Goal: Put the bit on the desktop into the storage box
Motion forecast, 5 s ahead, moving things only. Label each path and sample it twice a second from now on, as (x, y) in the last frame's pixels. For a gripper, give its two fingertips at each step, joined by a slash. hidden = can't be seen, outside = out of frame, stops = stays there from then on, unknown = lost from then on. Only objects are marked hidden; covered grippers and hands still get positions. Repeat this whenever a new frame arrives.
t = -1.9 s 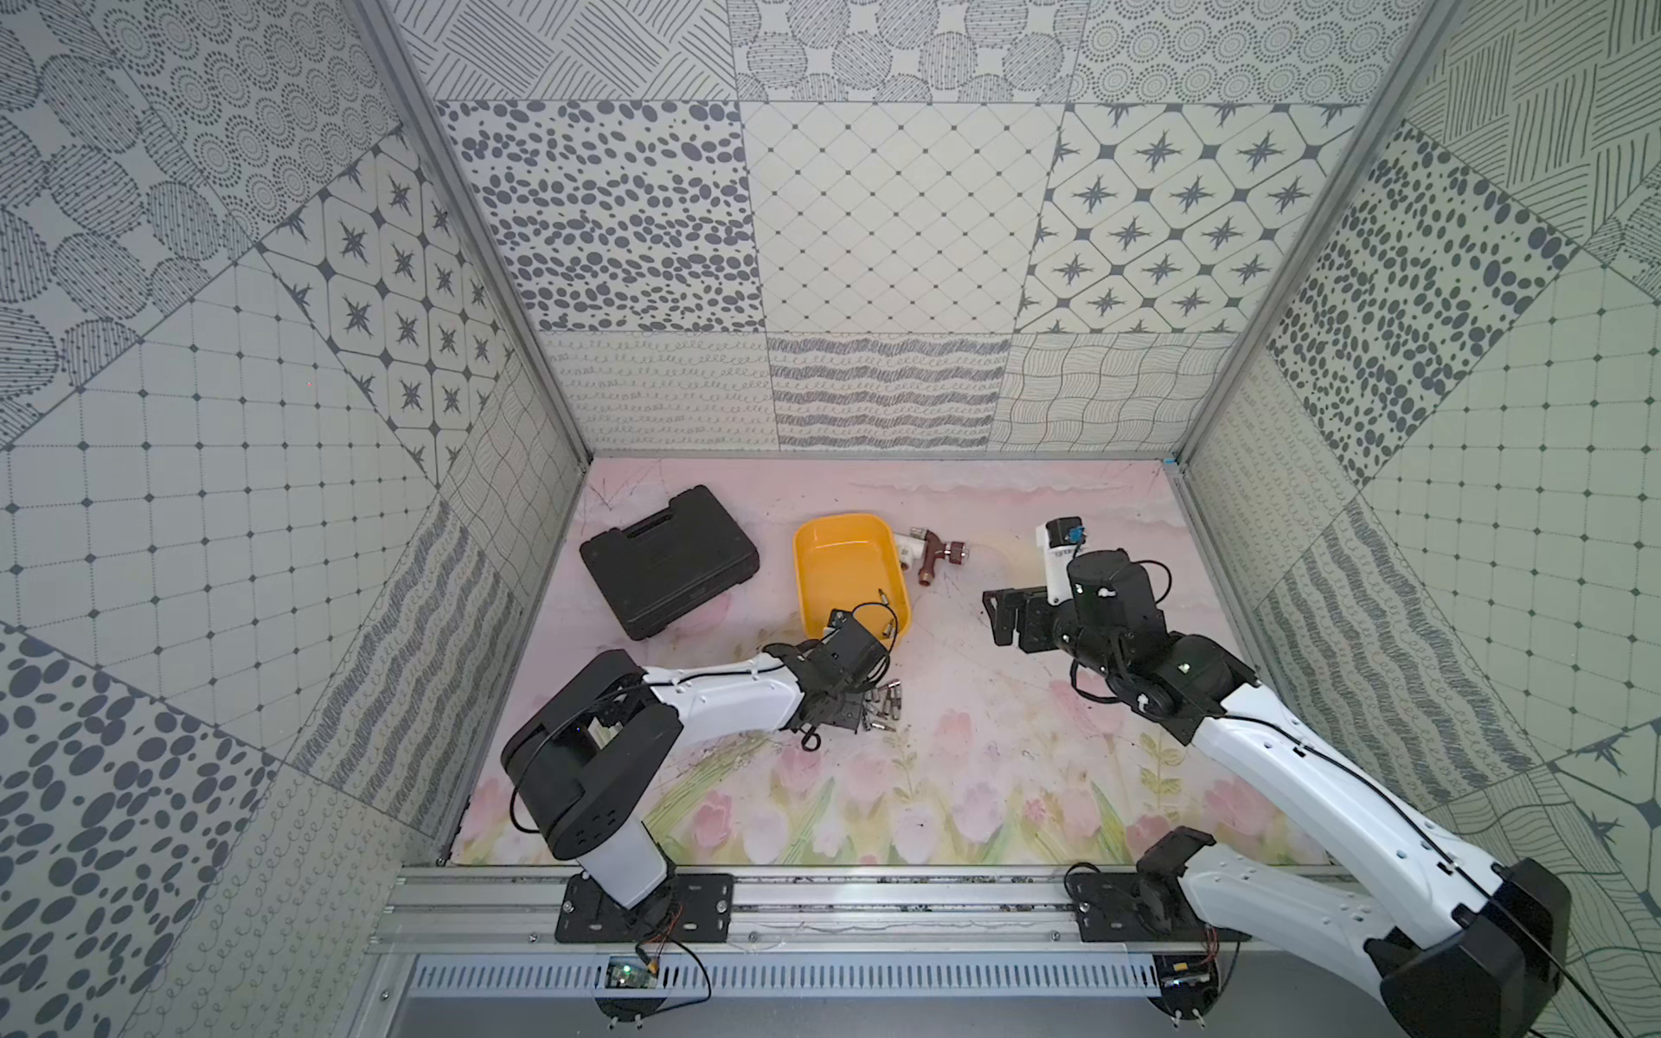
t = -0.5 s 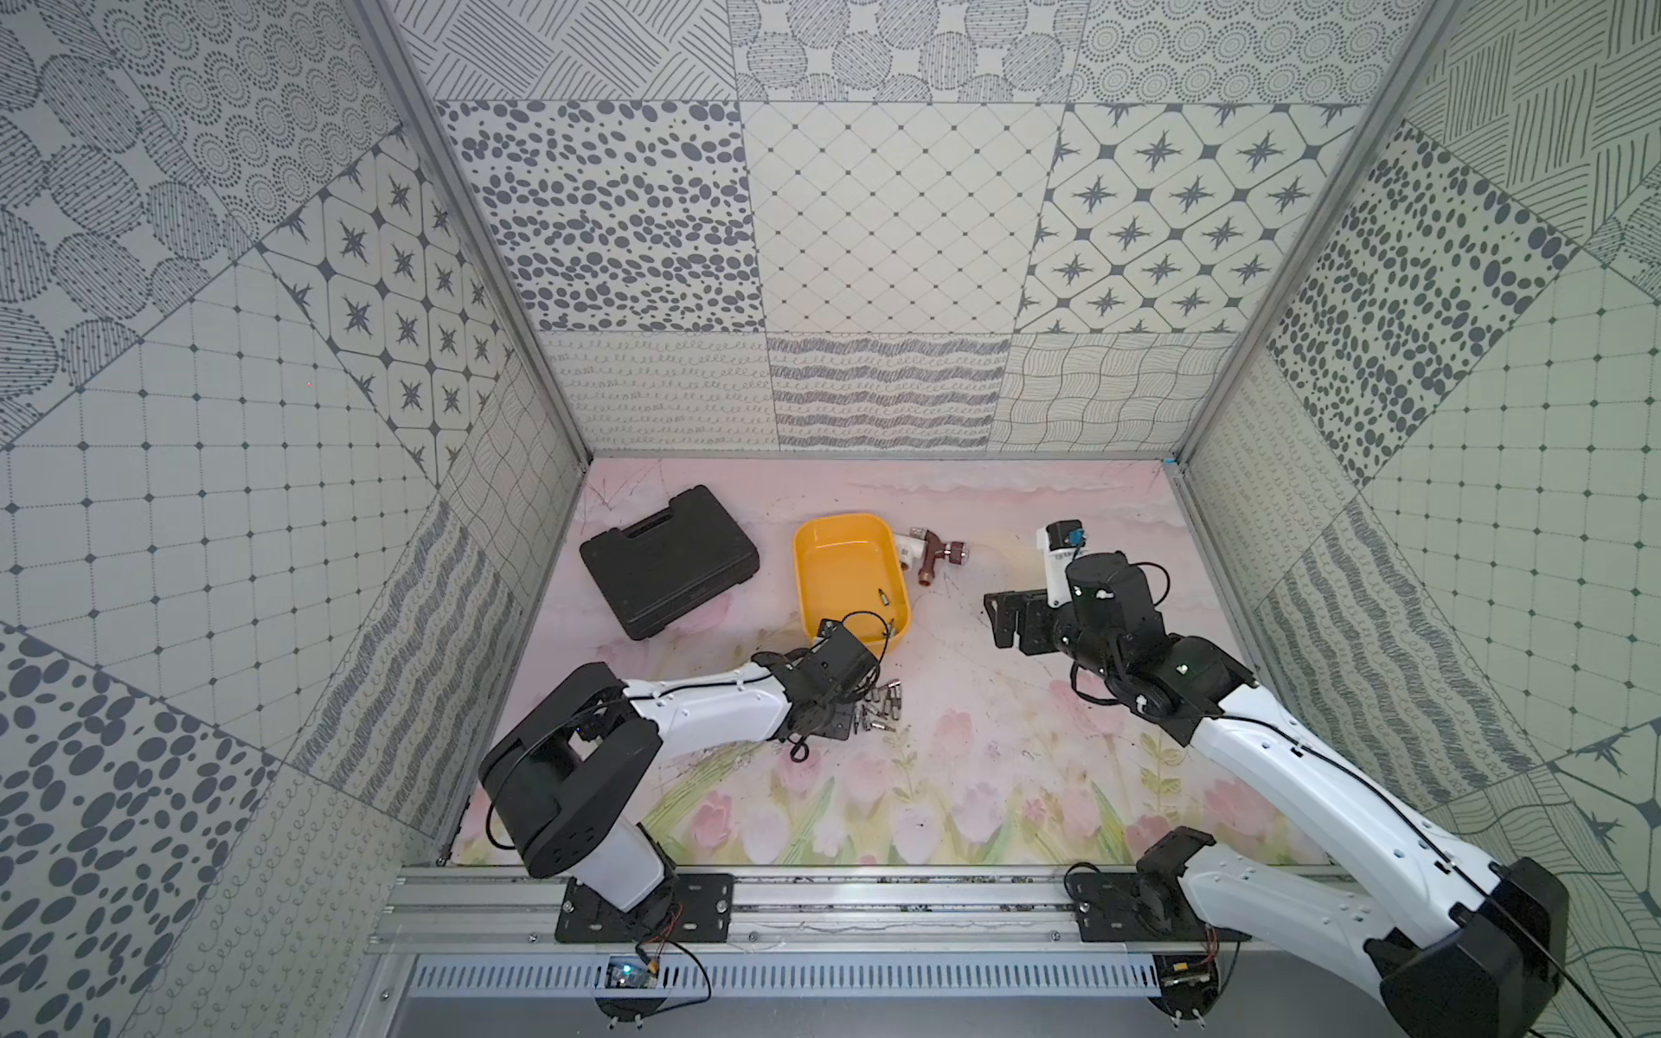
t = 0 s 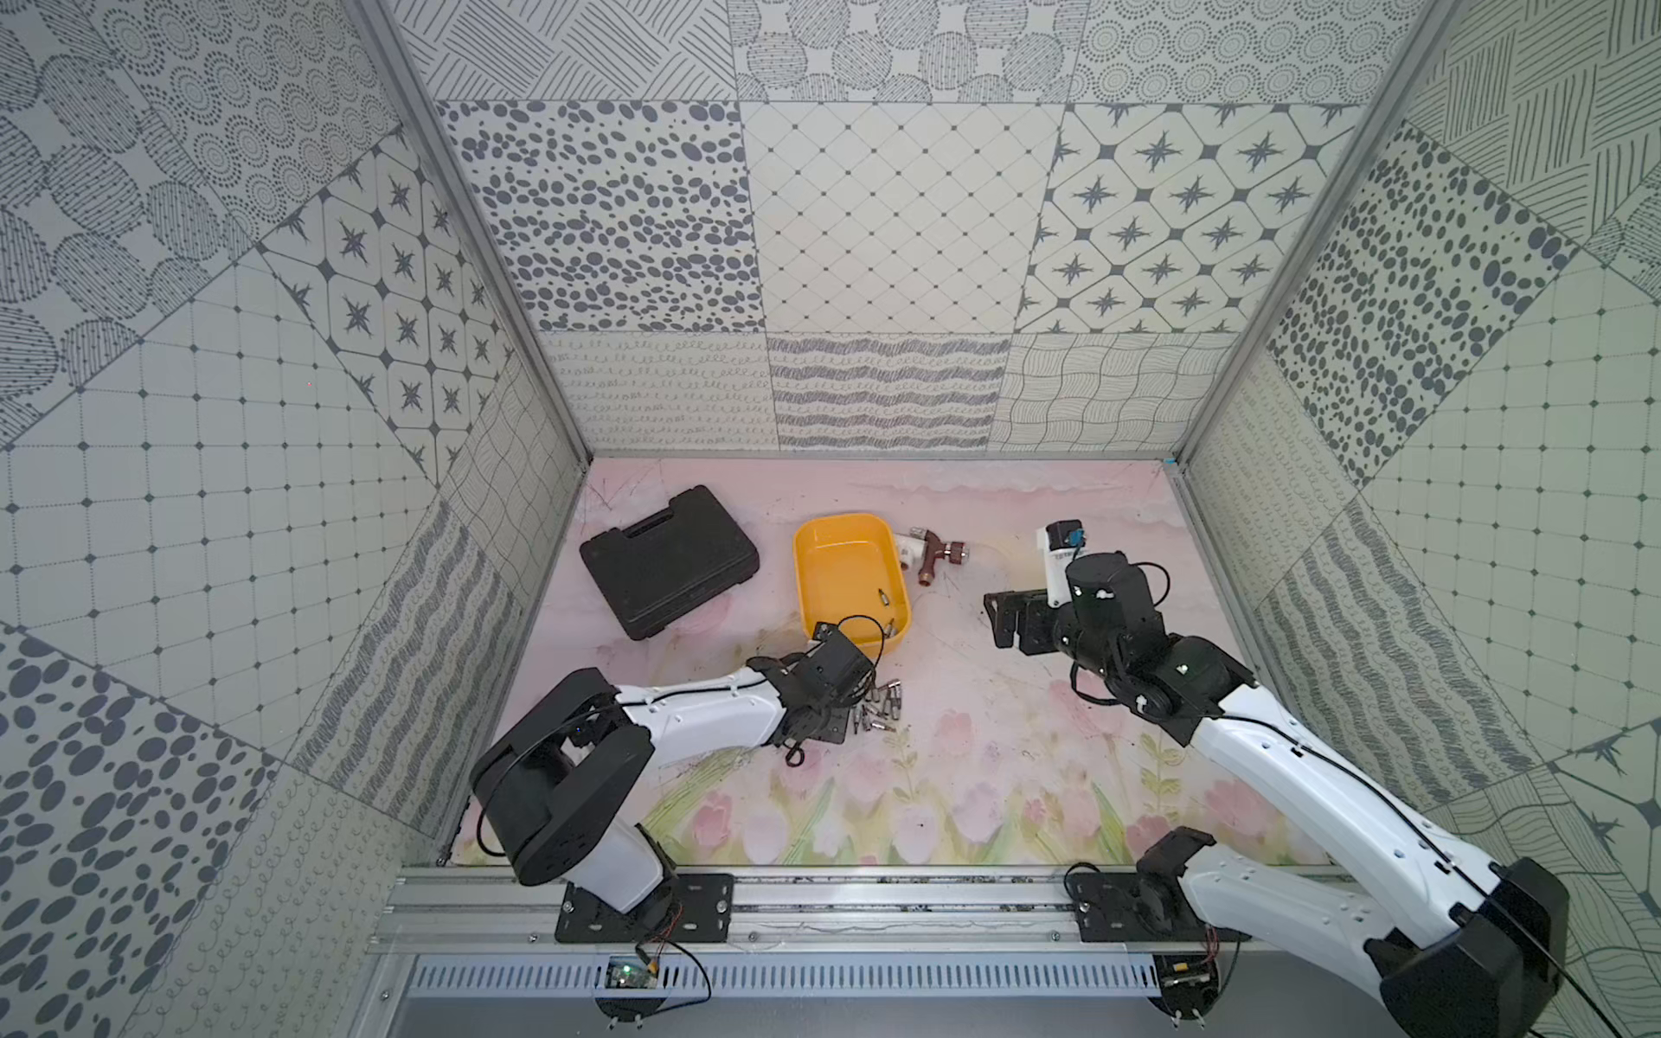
left gripper: (838, 742)/(846, 732) (838, 732)/(846, 721) (836, 659)/(841, 646) (862, 618)/(867, 607) (875, 628)/(880, 618) (878, 634)/(883, 624) (878, 636)/(885, 620) (868, 642)/(879, 614) (853, 658)/(865, 618) (842, 676)/(856, 630) (839, 697)/(854, 653)

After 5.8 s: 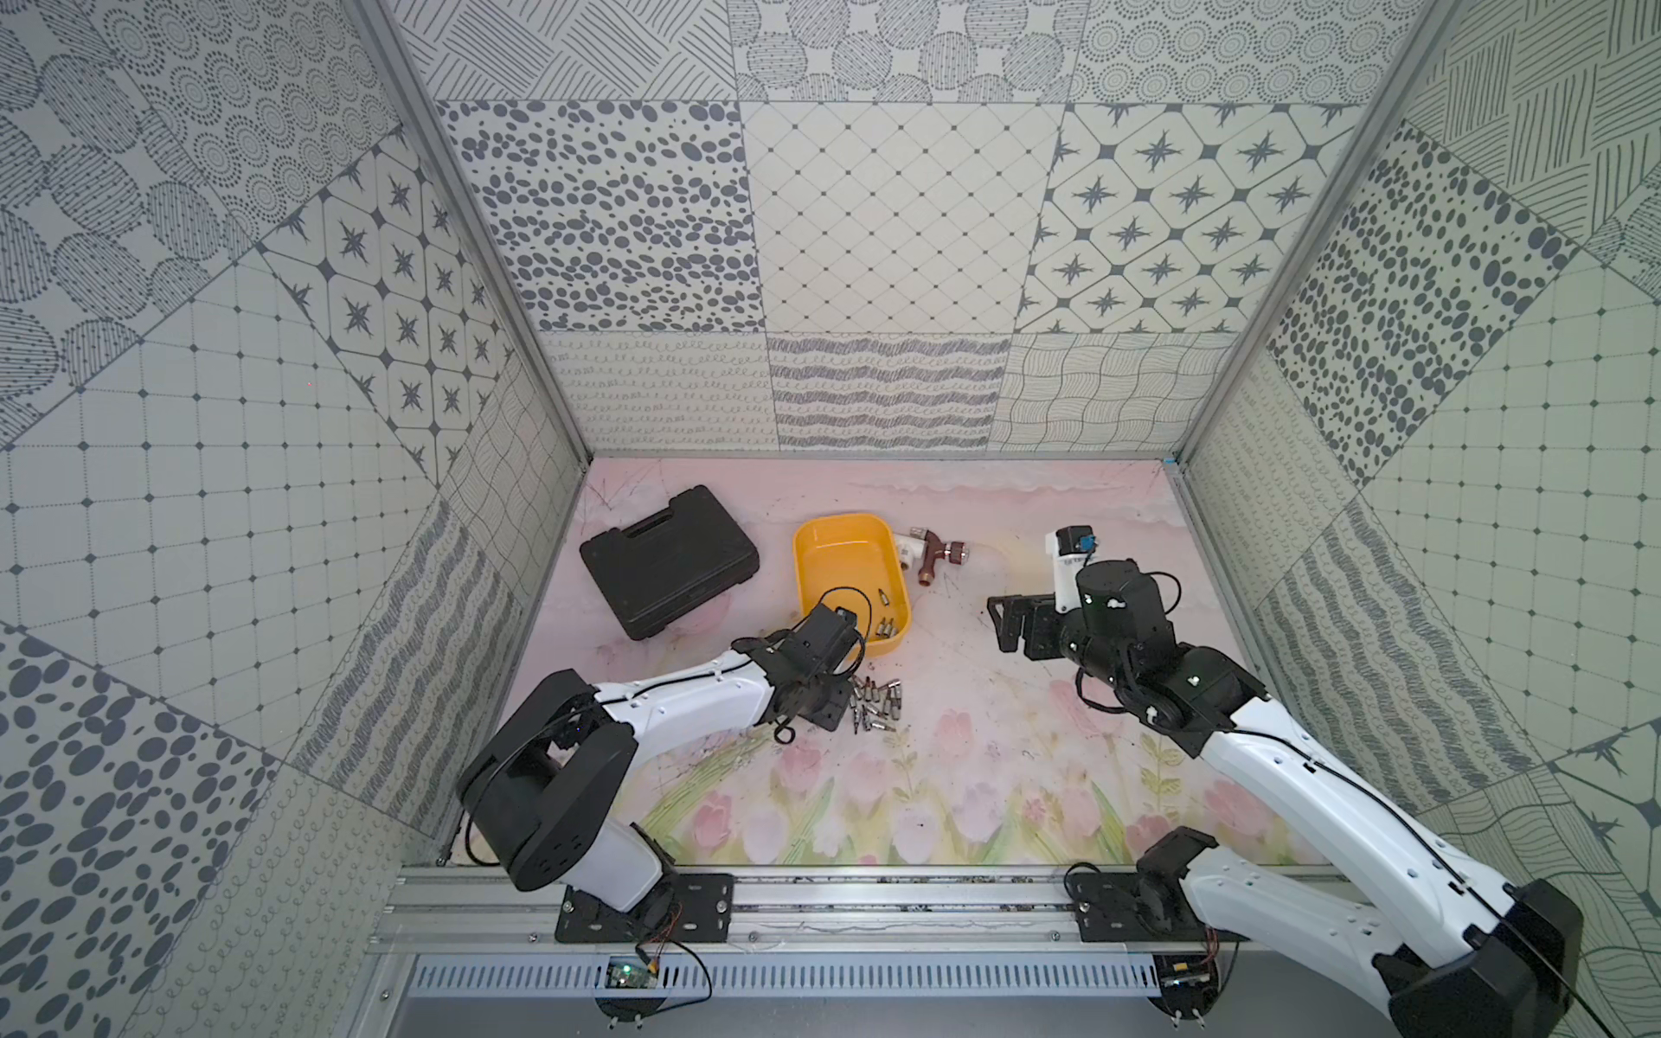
left gripper: (833, 732)/(851, 690) (840, 729)/(856, 694) (847, 725)/(859, 704) (849, 724)/(857, 708) (842, 724)/(850, 708) (843, 704)/(850, 689) (851, 671)/(857, 657) (859, 639)/(864, 625) stops

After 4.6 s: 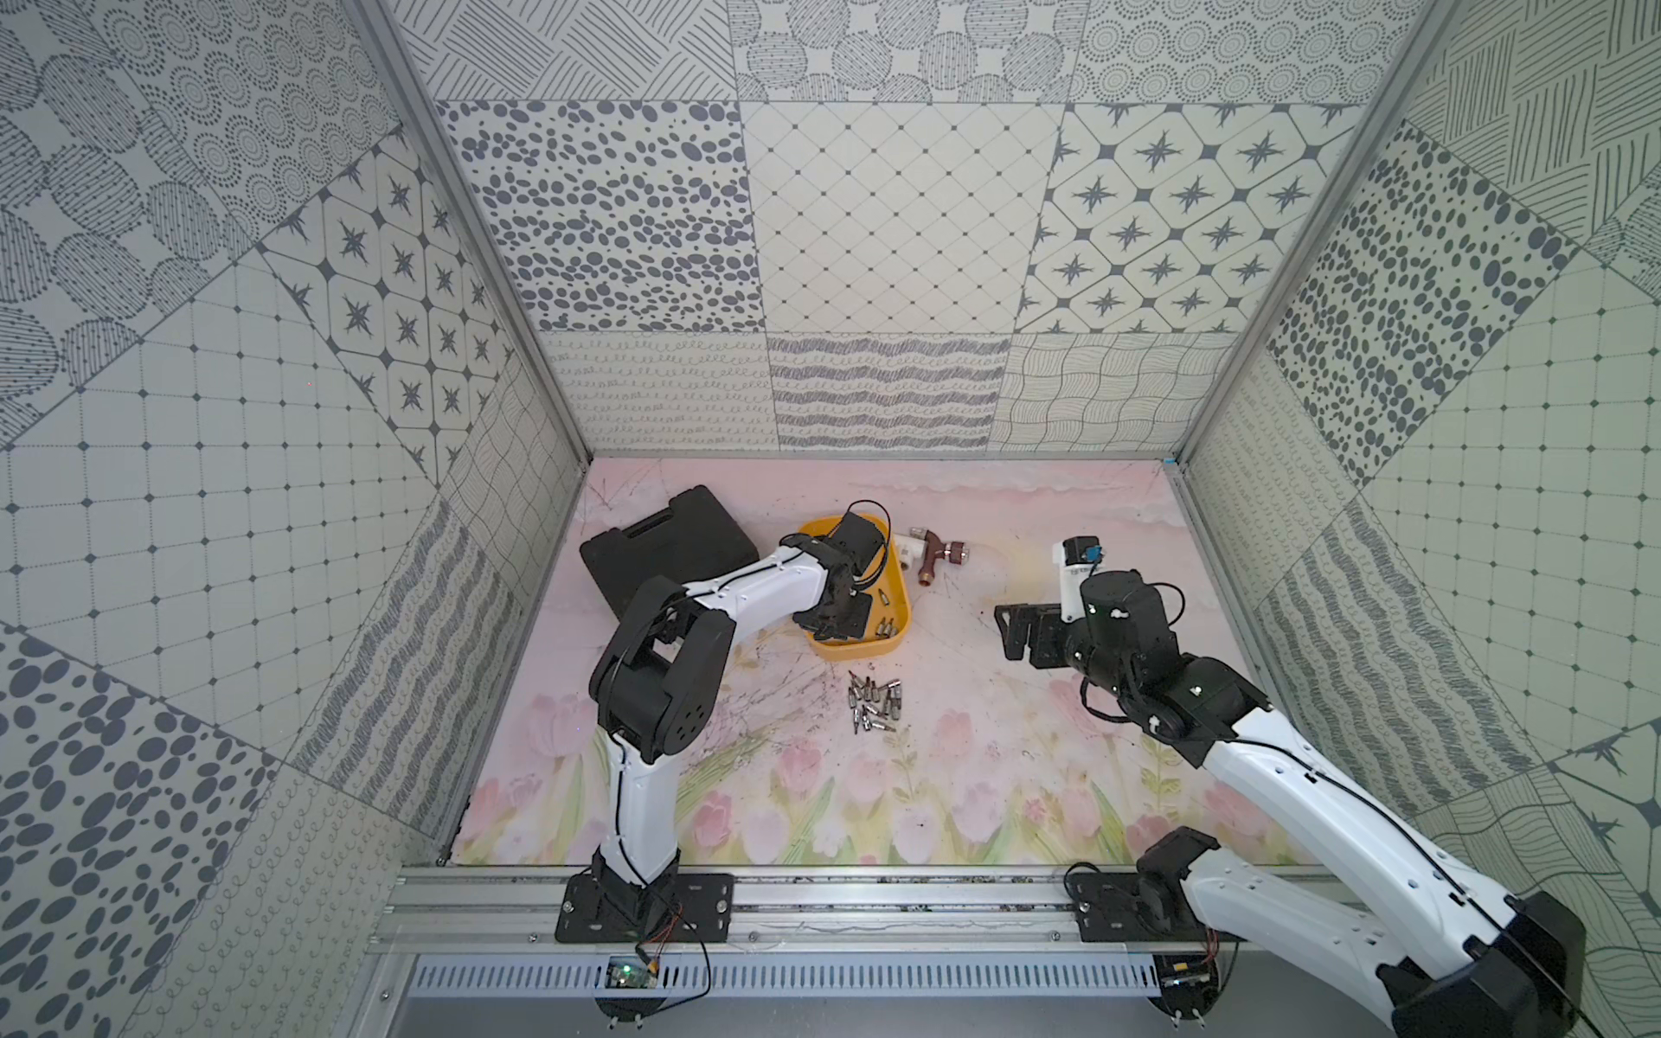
left gripper: (856, 638)/(864, 625) (854, 641)/(867, 618) (859, 636)/(872, 597) (850, 640)/(861, 593) (804, 650)/(802, 599) (770, 656)/(754, 610) (756, 663)/(733, 622) stops
right gripper: (1007, 659)/(994, 607) (1007, 659)/(994, 607) (1007, 659)/(994, 607) (1007, 661)/(990, 609) (1000, 669)/(978, 622) (978, 685)/(954, 645) (946, 710)/(920, 675) (906, 735)/(877, 703) (892, 746)/(860, 715) stops

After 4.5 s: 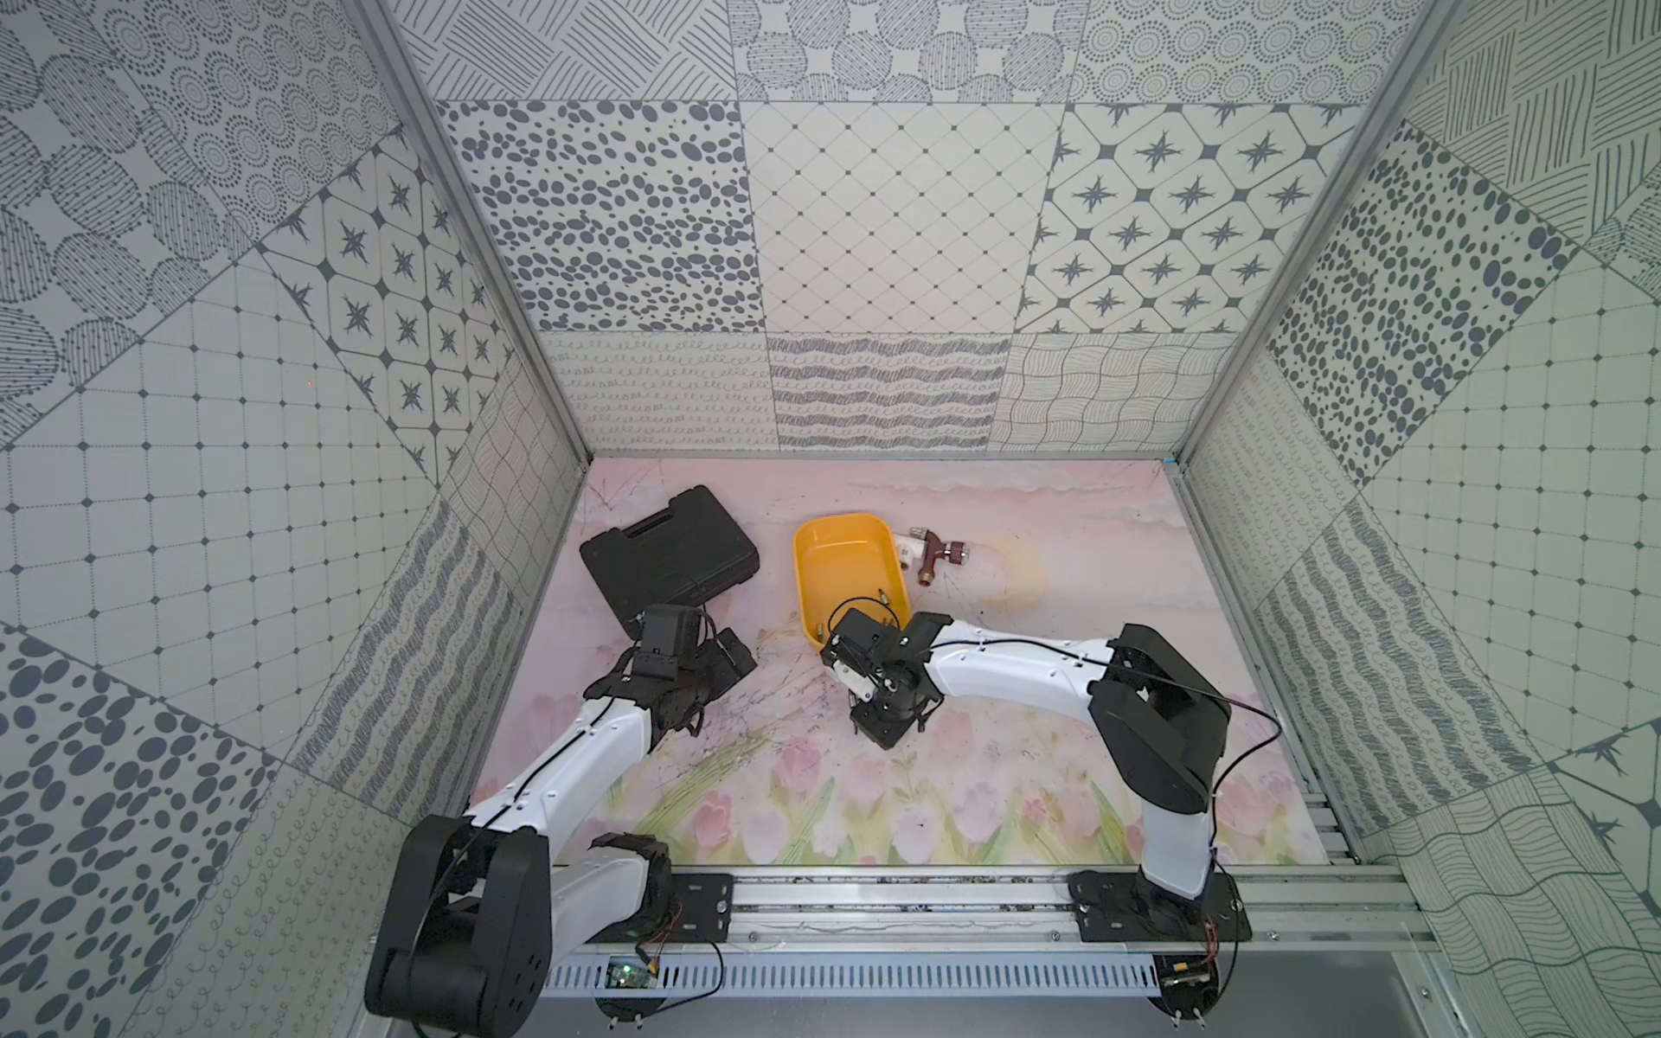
small silver metal bit: (856, 721) hidden hidden hidden hidden (828, 733) (818, 737) (813, 742) (807, 753) (802, 760) (797, 768)
left gripper: (755, 664)/(727, 628) (755, 664)/(727, 628) (755, 664)/(727, 628) (757, 664)/(729, 627) (759, 664)/(732, 626) (764, 669)/(738, 630) (780, 691)/(754, 655) (796, 710)/(770, 673) (815, 740)/(786, 698) (830, 737)/(799, 698) (833, 737)/(799, 695)
right gripper: (882, 747)/(854, 721) (882, 749)/(854, 723) (881, 752)/(852, 724) (880, 748)/(851, 719) (880, 740)/(851, 712) (880, 719)/(852, 689) (882, 641)/(856, 605) (899, 658)/(871, 624) (914, 732)/(882, 701) (903, 760)/(869, 732) (903, 766)/(872, 737)

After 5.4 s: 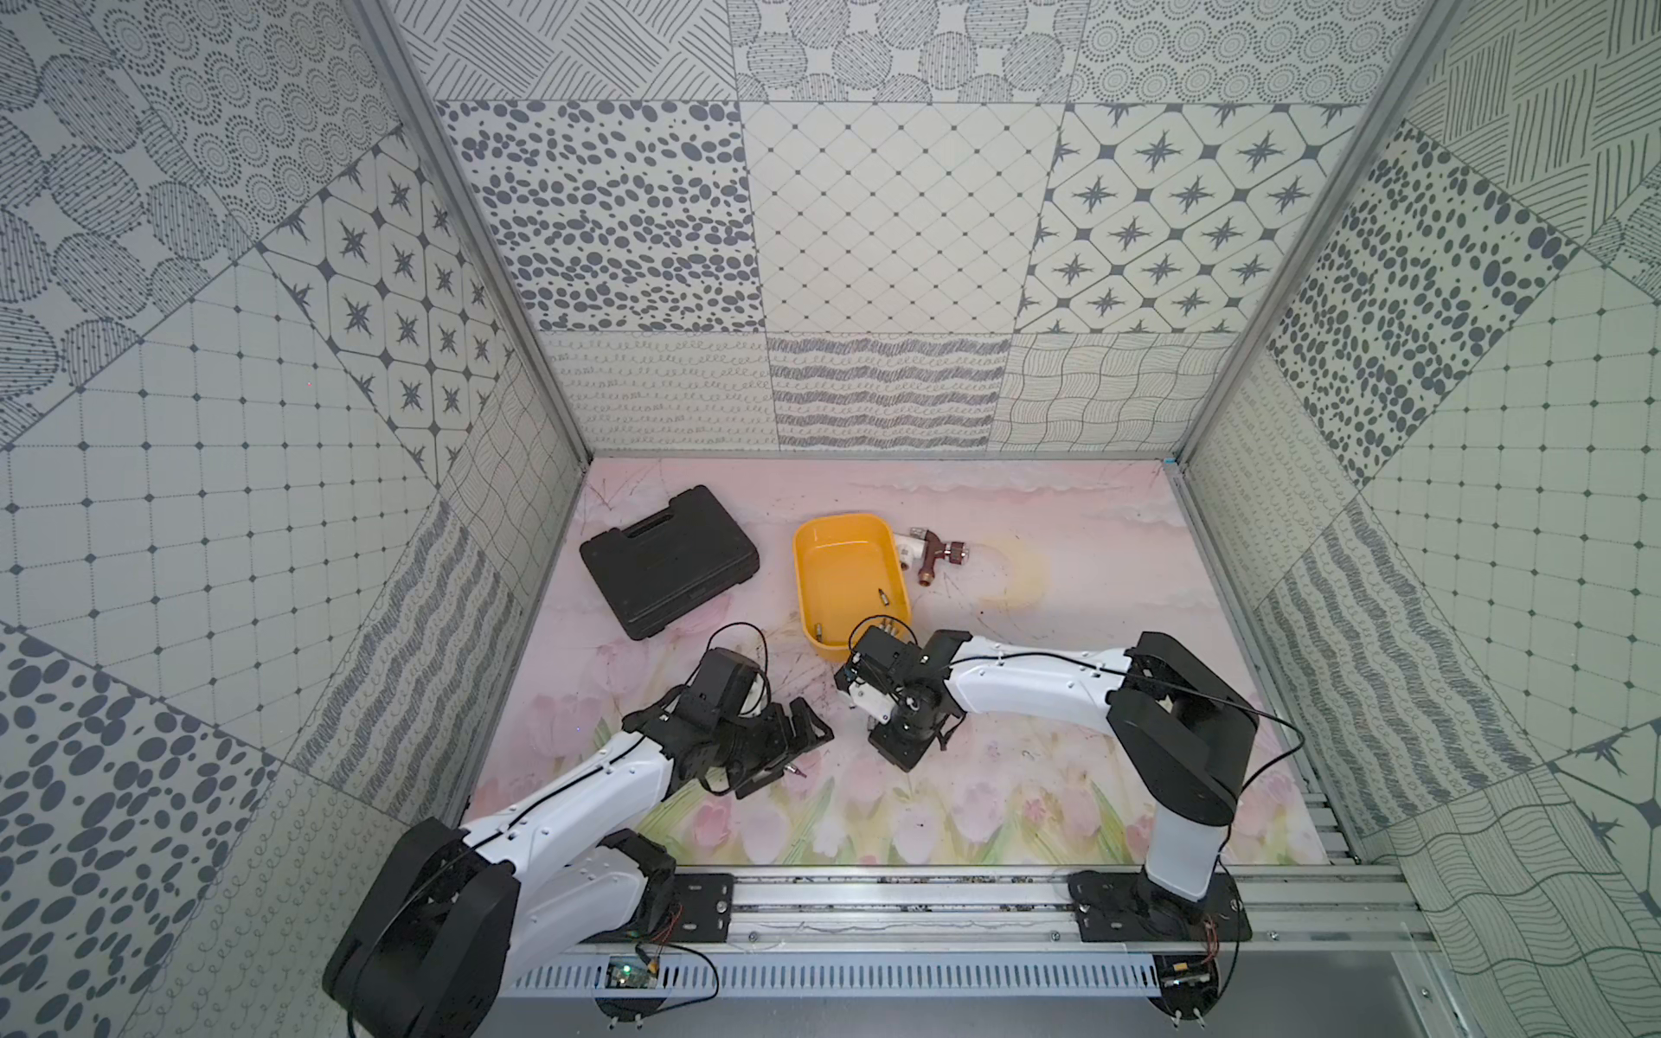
right gripper: (903, 771)/(872, 745) (911, 784)/(877, 755) (905, 782)/(873, 755) (896, 776)/(867, 752) (889, 772)/(866, 753) (882, 771)/(867, 758) (882, 750)/(867, 735) (881, 677)/(867, 662) (866, 611)/(855, 595) (851, 618)/(840, 605) (851, 622)/(832, 595)

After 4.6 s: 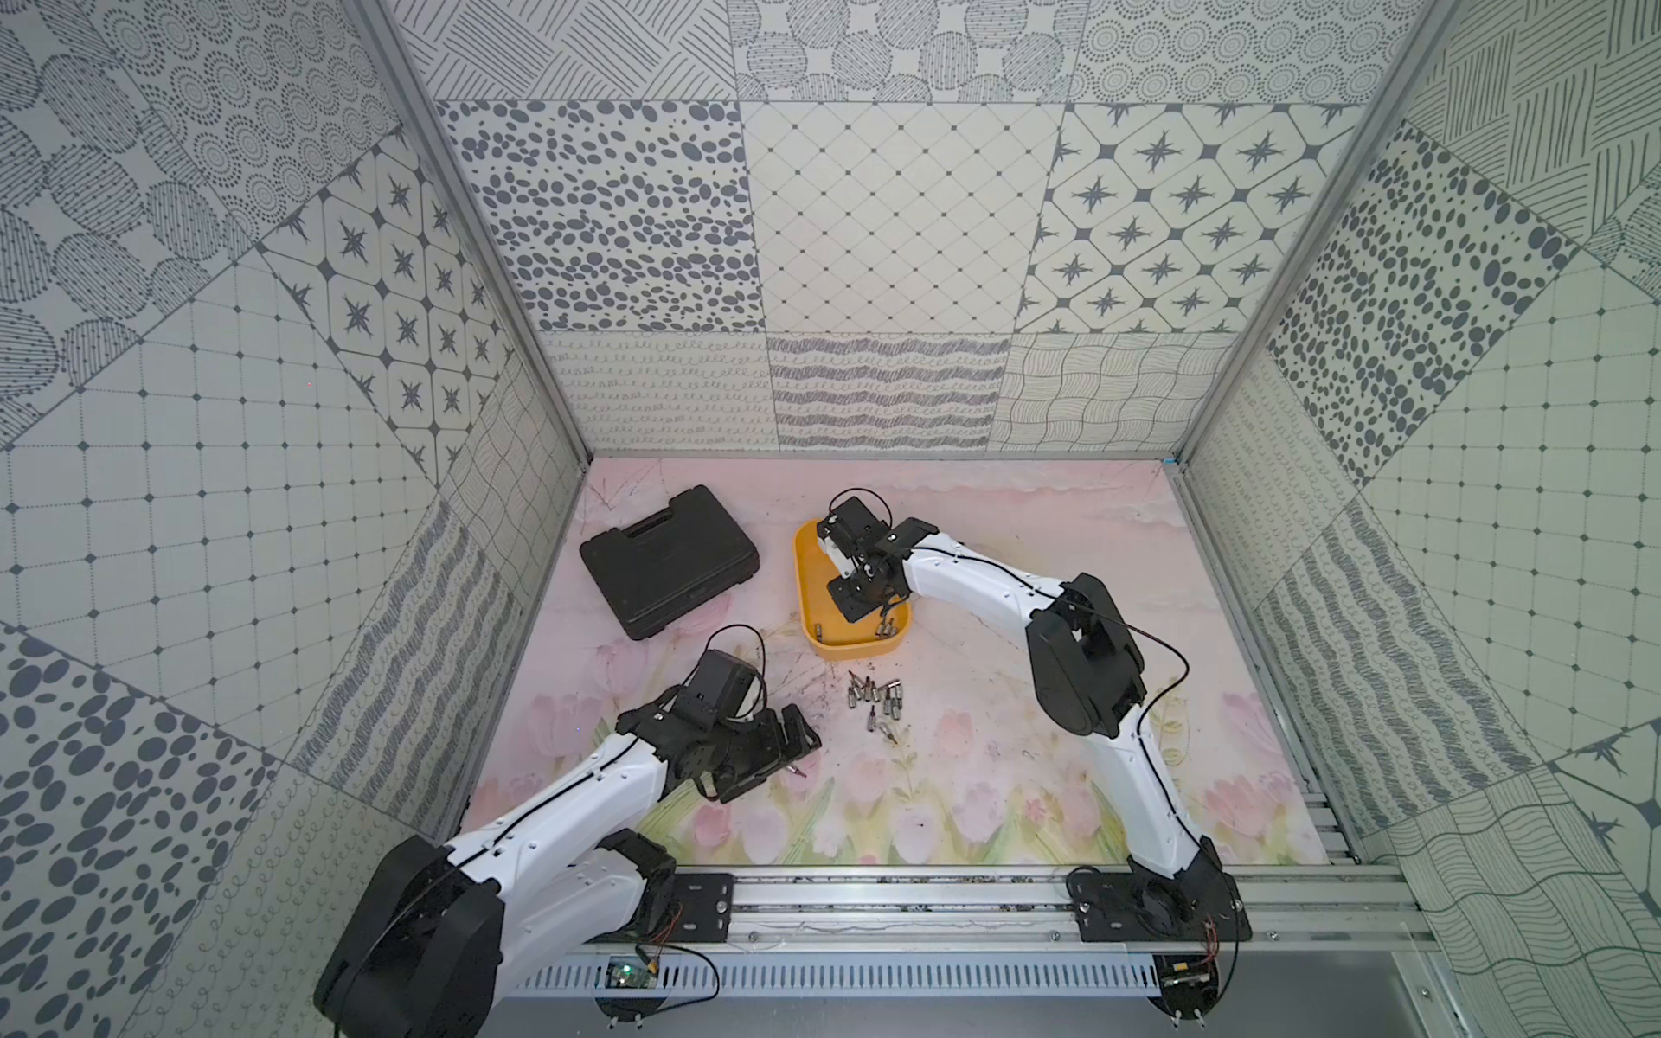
left gripper: (820, 742)/(792, 703) (818, 742)/(792, 701) (813, 750)/(796, 702) (816, 760)/(779, 743) (825, 760)/(773, 785) (823, 760)/(771, 799) (816, 764)/(779, 798) (807, 772)/(781, 797) stops
right gripper: (849, 620)/(838, 607) (851, 623)/(830, 592) (908, 629)/(890, 589) (965, 636)/(952, 588) (986, 648)/(979, 598) (1006, 655)/(1002, 604) stops

